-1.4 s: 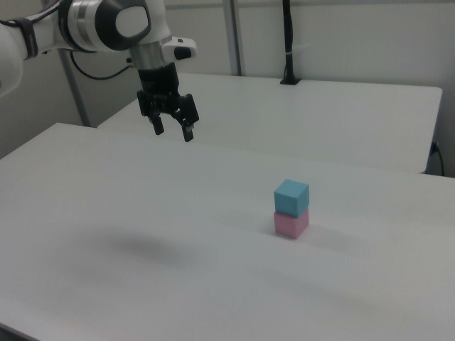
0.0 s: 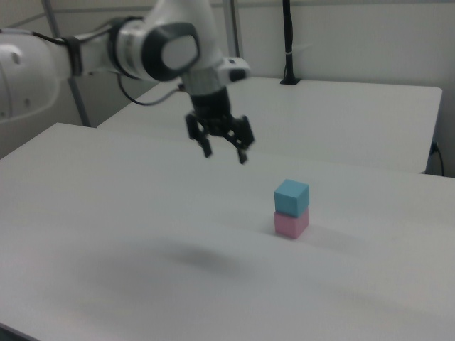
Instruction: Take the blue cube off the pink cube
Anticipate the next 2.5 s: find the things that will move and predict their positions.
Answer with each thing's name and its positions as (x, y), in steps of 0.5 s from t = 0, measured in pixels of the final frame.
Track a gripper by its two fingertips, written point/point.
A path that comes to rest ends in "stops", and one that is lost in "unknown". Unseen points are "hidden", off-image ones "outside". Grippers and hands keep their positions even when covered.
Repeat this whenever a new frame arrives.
blue cube: (291, 198) (291, 198) (291, 198) (269, 179) (205, 182) (178, 191)
gripper: (242, 160)/(210, 155) (299, 193)/(267, 188) (306, 204)/(277, 198) (290, 186)/(272, 183) (204, 182)/(188, 181) (187, 188)/(163, 186)

